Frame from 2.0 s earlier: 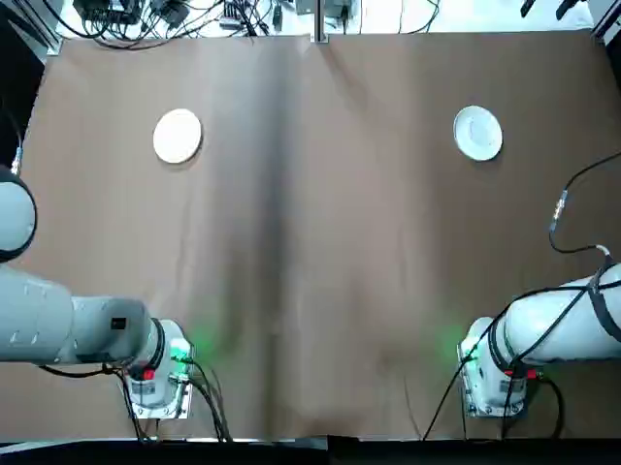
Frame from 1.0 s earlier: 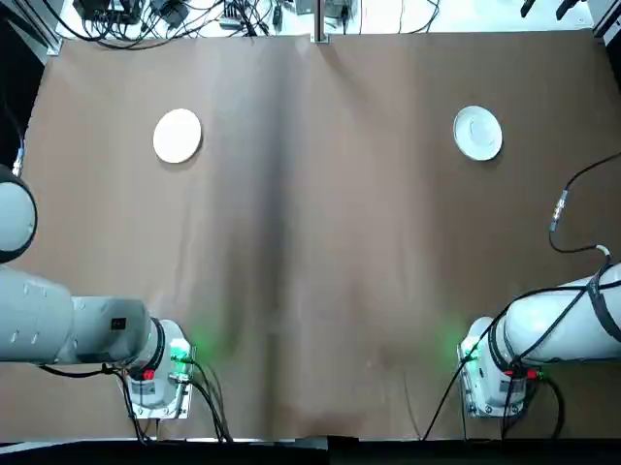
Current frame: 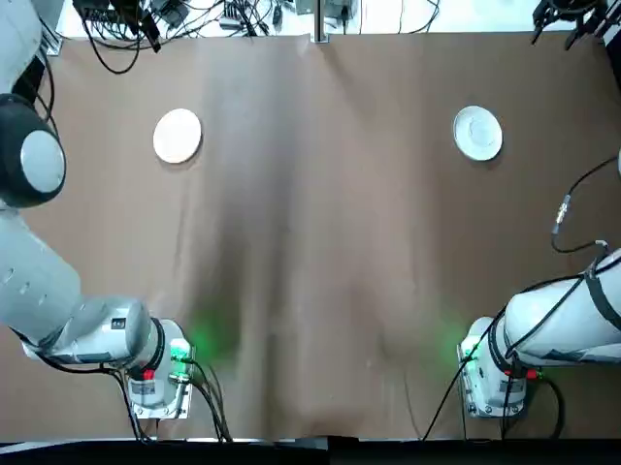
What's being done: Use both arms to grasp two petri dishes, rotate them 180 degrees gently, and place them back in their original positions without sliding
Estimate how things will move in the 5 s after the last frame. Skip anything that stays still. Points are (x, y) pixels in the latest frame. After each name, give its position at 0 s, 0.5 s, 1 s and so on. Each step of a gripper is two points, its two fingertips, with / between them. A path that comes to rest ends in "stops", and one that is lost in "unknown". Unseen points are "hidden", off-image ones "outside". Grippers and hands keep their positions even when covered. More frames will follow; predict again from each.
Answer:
clear petri dish: (178, 133) (178, 133) (178, 133) (178, 133) (178, 133) (178, 133) (178, 133) (178, 133) (177, 128) (176, 122) (178, 113)
left gripper: (157, 51)/(153, 45) (172, 75)/(169, 69) (180, 95)/(175, 89) (181, 109)/(173, 103) (180, 120)/(169, 113) (181, 124)/(171, 118) (181, 129)/(171, 122) (182, 127)/(175, 123) (179, 122)/(174, 118) (174, 115)/(170, 112) (172, 109)/(169, 105)
right gripper: (533, 44)/(566, 49) (520, 57)/(551, 68) (500, 65)/(526, 84) (491, 73)/(509, 97) (490, 81)/(500, 108) (485, 96)/(492, 121) (480, 109)/(484, 127) (481, 112)/(483, 125) (480, 114)/(482, 126) (479, 116)/(481, 129) (477, 118)/(479, 130)

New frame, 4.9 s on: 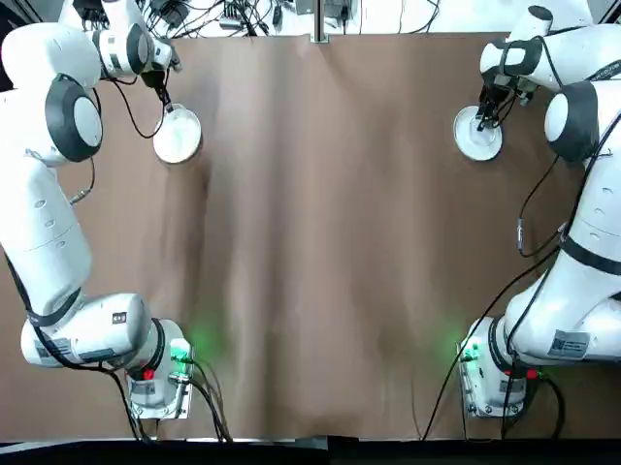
clear petri dish: (176, 117) (183, 104) (184, 104) (185, 103) (186, 101) (184, 106) (180, 119) (179, 125) (177, 131) stops
clear petri dish: (480, 131) (480, 131) (480, 131) (479, 131) (483, 112) (494, 93) (502, 92) (506, 87) (510, 82) (512, 78) (510, 76)
left gripper: (171, 110)/(167, 107) (176, 106)/(173, 102) (176, 107)/(173, 103) (177, 108)/(175, 103) (179, 108)/(178, 102) (180, 116)/(180, 108) (177, 129)/(178, 120) (176, 138)/(178, 128) (176, 147)/(178, 135) (174, 155)/(178, 137) (170, 152)/(179, 124)
right gripper: (477, 118)/(479, 131) (477, 118)/(478, 130) (477, 118)/(478, 128) (473, 116)/(475, 123) (478, 96)/(481, 100) (488, 76)/(491, 80) (492, 76)/(495, 80) (494, 73)/(497, 77) stops

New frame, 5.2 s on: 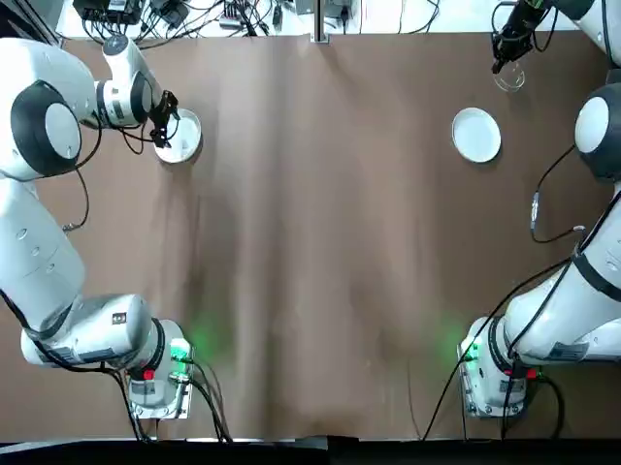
clear petri dish: (508, 76) (504, 76) (500, 75) (494, 77) (488, 91) (480, 115) (476, 127) stops
left gripper: (168, 147)/(179, 118) (158, 137)/(181, 119) (154, 108)/(179, 98) (151, 75)/(178, 68) (151, 50)/(180, 46) outside outside outside outside outside outside
right gripper: (493, 70)/(496, 74) (489, 75)/(492, 79) (489, 79)/(492, 83) (490, 84)/(493, 88) (488, 100)/(491, 103) (483, 121)/(486, 124) (479, 130)/(481, 135) (479, 132)/(481, 141) (484, 103)/(488, 123) (493, 61)/(495, 84) outside

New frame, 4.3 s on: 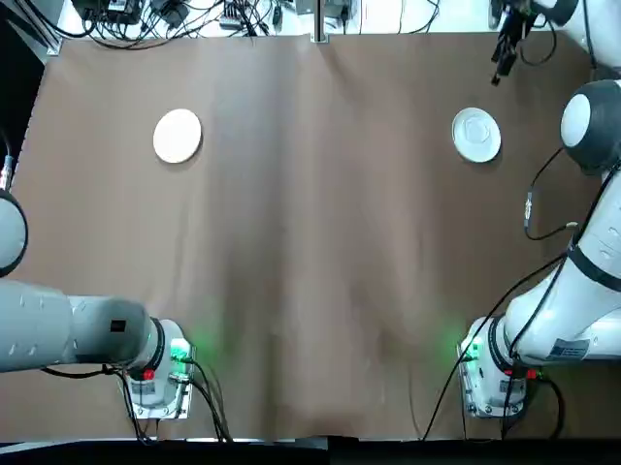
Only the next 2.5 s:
right gripper: (493, 61)/(495, 84) outside outside outside (533, 0)/(570, 5) (532, 1)/(570, 5)

